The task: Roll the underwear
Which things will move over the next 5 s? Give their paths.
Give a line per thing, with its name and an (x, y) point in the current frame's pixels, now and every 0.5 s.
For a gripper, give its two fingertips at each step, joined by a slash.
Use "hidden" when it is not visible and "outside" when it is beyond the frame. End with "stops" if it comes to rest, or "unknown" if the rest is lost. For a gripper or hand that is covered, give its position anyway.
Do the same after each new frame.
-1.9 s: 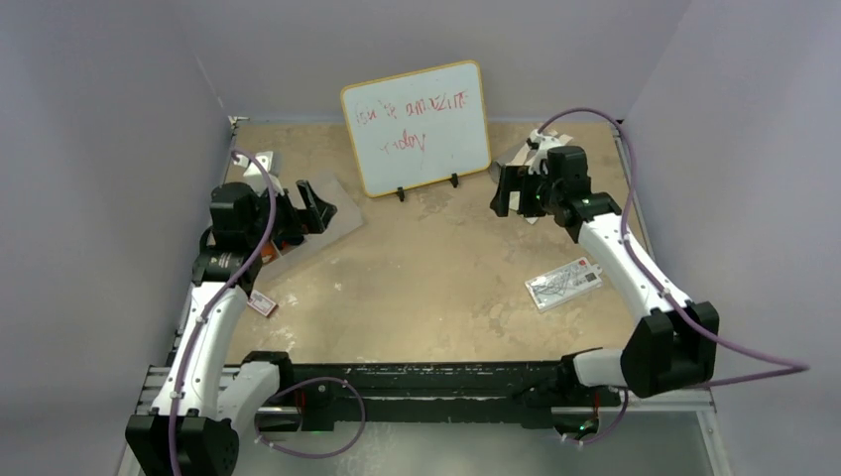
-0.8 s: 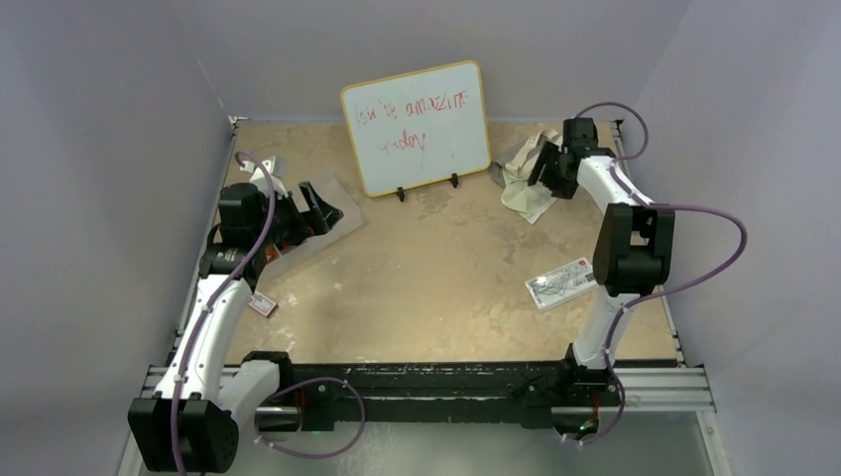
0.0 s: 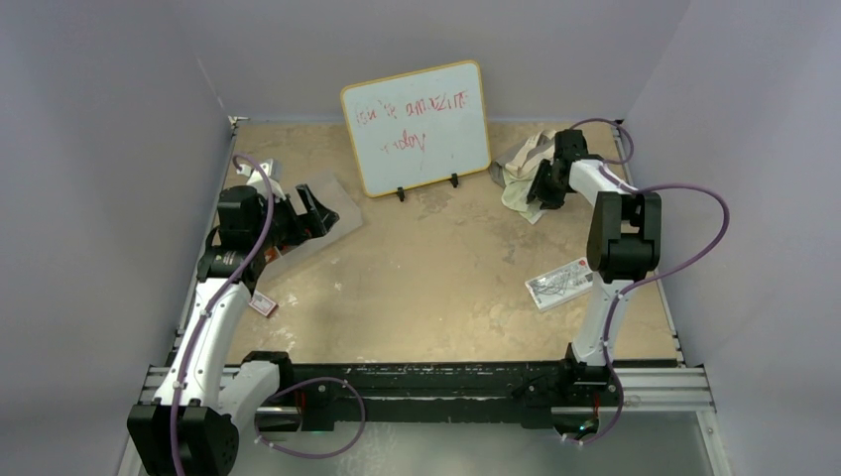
pale yellow underwear: (531, 179) (531, 180) (516, 206) (503, 225) (498, 166) (459, 223) (458, 269) (481, 287) (482, 296) stops
gray underwear with cream waistband: (526, 158) (526, 158) (515, 180) (506, 199) (512, 202) (513, 204) (513, 205) (513, 205) (513, 205) (516, 204) (522, 200)
robot's left gripper: (306, 223)/(337, 215) (307, 224)/(338, 216) (306, 223)/(337, 215) (307, 220)/(338, 210) (318, 228)/(344, 214) (320, 250)/(346, 239) (327, 250)/(351, 239) (350, 255)/(369, 246) (372, 268)/(390, 261) (397, 277)/(416, 275) (400, 273)/(421, 272)
robot's right gripper: (529, 202)/(540, 207) (532, 204)/(532, 204) (505, 191)/(505, 191) (486, 222)/(486, 222) (531, 134)/(531, 134) (486, 175)/(486, 175) (469, 228)/(469, 228) (450, 212)/(451, 213) (480, 210)/(501, 218) (482, 210)/(503, 219) (509, 202)/(530, 215)

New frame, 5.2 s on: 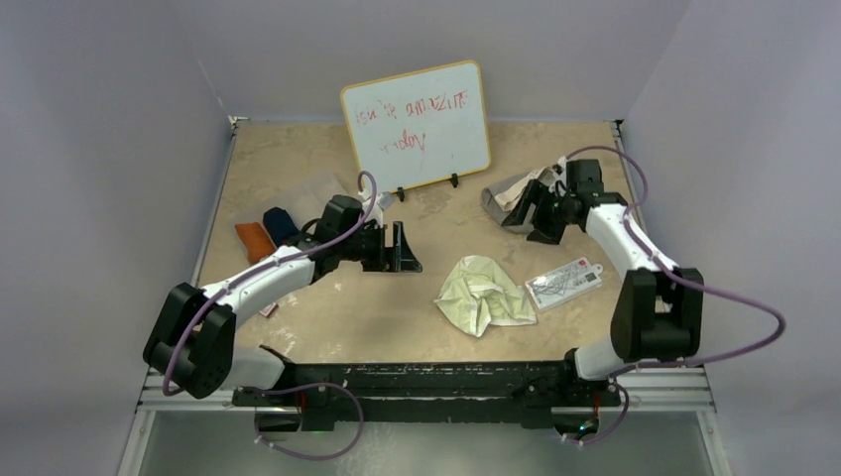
pale yellow underwear: (482, 296) (482, 296) (442, 280) (402, 268) (403, 268) (413, 270) (452, 277) (452, 277) (452, 277) (451, 278) (442, 277)
robot's left gripper: (400, 268)/(422, 267) (401, 263)/(423, 263) (366, 241)/(396, 238) (321, 247)/(358, 237) (326, 246)/(363, 237) (341, 247)/(377, 242) (400, 228)/(429, 233) (446, 223)/(467, 232) (451, 231)/(470, 239) (465, 237)/(468, 239) (423, 232)/(424, 233)
robot's right gripper: (505, 223)/(527, 237) (492, 293)/(513, 306) (439, 262)/(449, 261) (428, 258)/(456, 255) (428, 283)/(445, 286) (457, 274)/(457, 274) (498, 290)/(498, 290) (498, 290)/(498, 290) (492, 288)/(492, 288) (491, 288)/(491, 288) (477, 276)/(477, 276)

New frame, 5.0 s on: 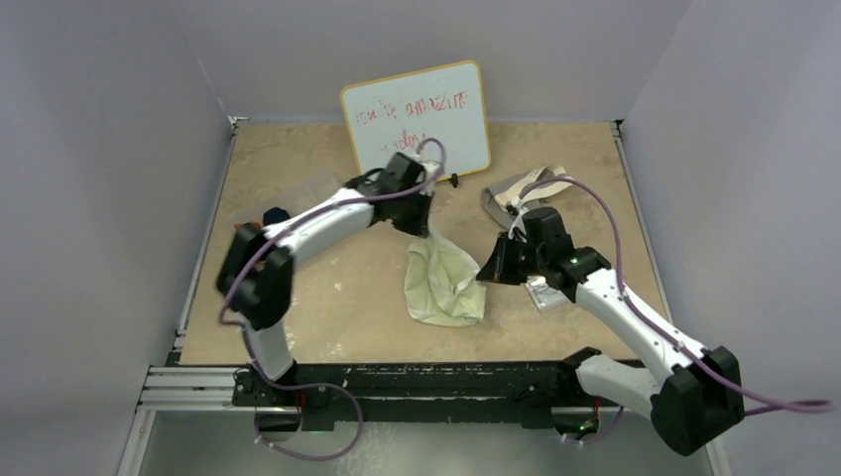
pale yellow underwear: (443, 280) (434, 279) (427, 285) (419, 291) (414, 295) (414, 292) (416, 287) (427, 278) (436, 271) (436, 271) (432, 279)
robot's left gripper: (428, 234)/(429, 234) (365, 252)/(367, 252) (373, 270)/(375, 269) (366, 268)/(385, 265) (353, 277)/(380, 273) (357, 284)/(373, 280) (351, 281)/(378, 275) (353, 275)/(381, 270) (363, 274)/(389, 269) (390, 281)/(410, 279) (379, 278)/(400, 276)
robot's right gripper: (478, 277)/(478, 277) (468, 274)/(468, 274) (467, 255)/(470, 256) (461, 246)/(476, 246) (436, 264)/(450, 262) (445, 258)/(445, 258) (464, 236)/(464, 236) (477, 221)/(486, 224) (476, 256)/(489, 259) (456, 292)/(469, 293) (453, 311)/(454, 311)

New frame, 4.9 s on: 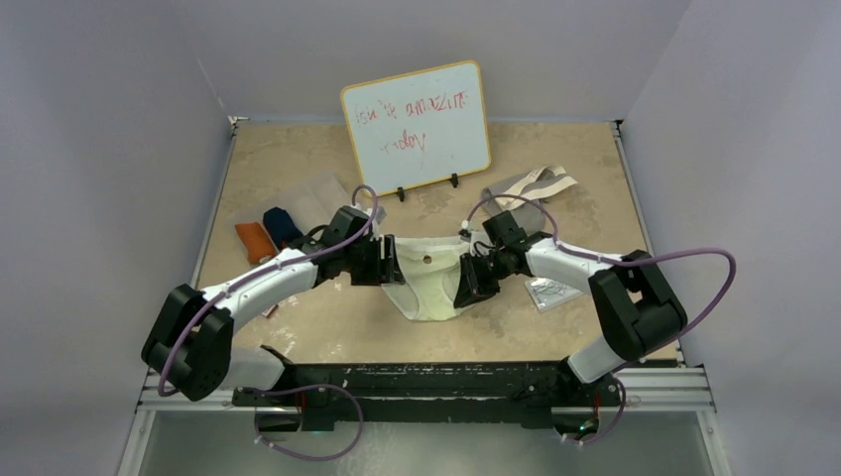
pale yellow underwear: (431, 276) (439, 302) (443, 313) (443, 313) (443, 313) (443, 313) (445, 310) (452, 301) (453, 302) (453, 300) (444, 262)
robot's left gripper: (383, 281)/(404, 280) (361, 262)/(388, 259) (382, 258)/(406, 261) (388, 262)/(409, 267) (390, 263)/(409, 268) (397, 264)/(409, 267) (402, 260)/(404, 261) (391, 239)/(405, 242) (402, 250)/(416, 255) (408, 257)/(420, 264) (405, 247)/(407, 247)
robot's right gripper: (454, 306)/(456, 306) (454, 326)/(467, 324) (488, 287)/(513, 291) (493, 286)/(503, 290) (495, 281)/(508, 284) (497, 292)/(503, 294) (495, 282)/(495, 282) (489, 271)/(489, 271) (487, 274)/(487, 274) (488, 274)/(488, 274) (489, 267)/(489, 267)

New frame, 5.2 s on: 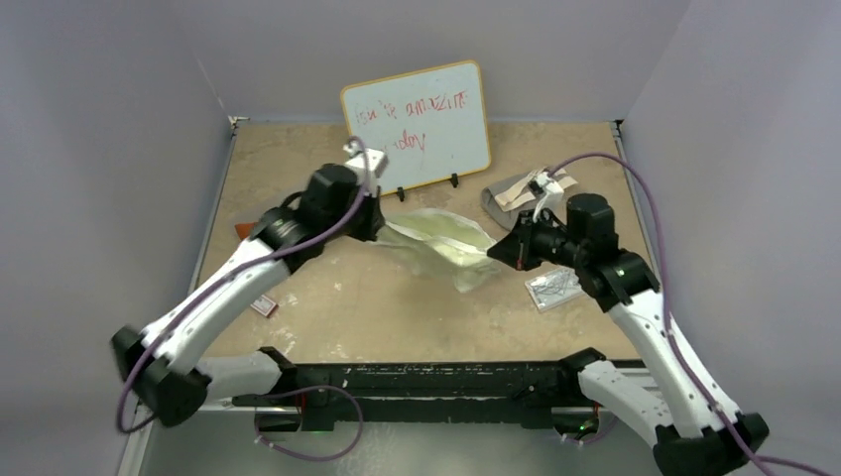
pale yellow underwear: (440, 246) (427, 282) (418, 302) (420, 288) (421, 287) (425, 289) stops
robot's left gripper: (384, 222)/(386, 222) (339, 243)/(341, 244) (367, 256)/(368, 257) (360, 231)/(380, 235) (379, 244)/(395, 246) (380, 259)/(391, 258) stops
robot's right gripper: (489, 251)/(489, 251) (481, 268)/(481, 268) (476, 262)/(476, 262) (478, 228)/(488, 229) (473, 268)/(484, 268) (484, 278)/(484, 278) (491, 290)/(491, 290) (484, 271)/(494, 273) (485, 268)/(490, 269) (490, 243)/(493, 243) (491, 253)/(501, 257)

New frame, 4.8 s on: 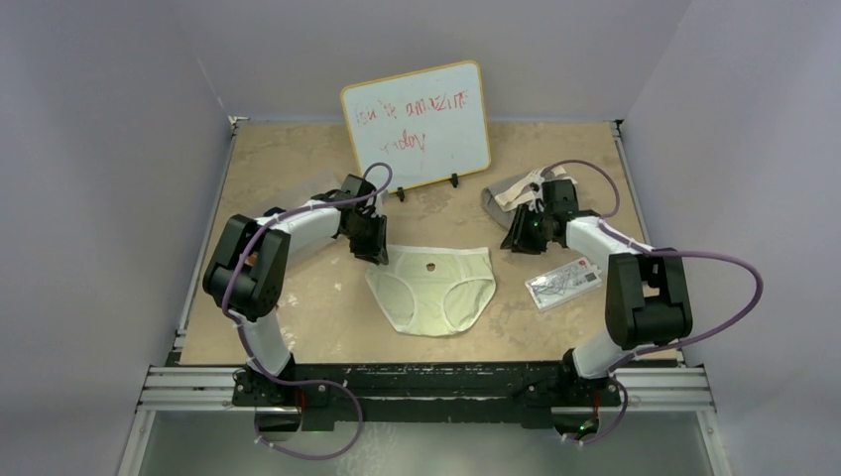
robot's left gripper: (381, 262)/(388, 261) (381, 262)/(388, 261) (381, 262)/(387, 262) (381, 262)/(387, 262) (380, 262)/(386, 262) (380, 262)/(386, 262) (378, 263)/(386, 263) (369, 245)/(391, 244) (359, 277)/(379, 271) (361, 277)/(372, 272) (369, 276)/(371, 275)
robot's right gripper: (501, 246)/(510, 249) (485, 265)/(490, 267) (487, 274)/(487, 274) (486, 284)/(487, 284) (484, 251)/(494, 253) (487, 253)/(487, 253) (495, 237)/(501, 239) (469, 255)/(487, 257) (465, 266)/(483, 268) (463, 271)/(480, 274) (450, 264)/(467, 265)

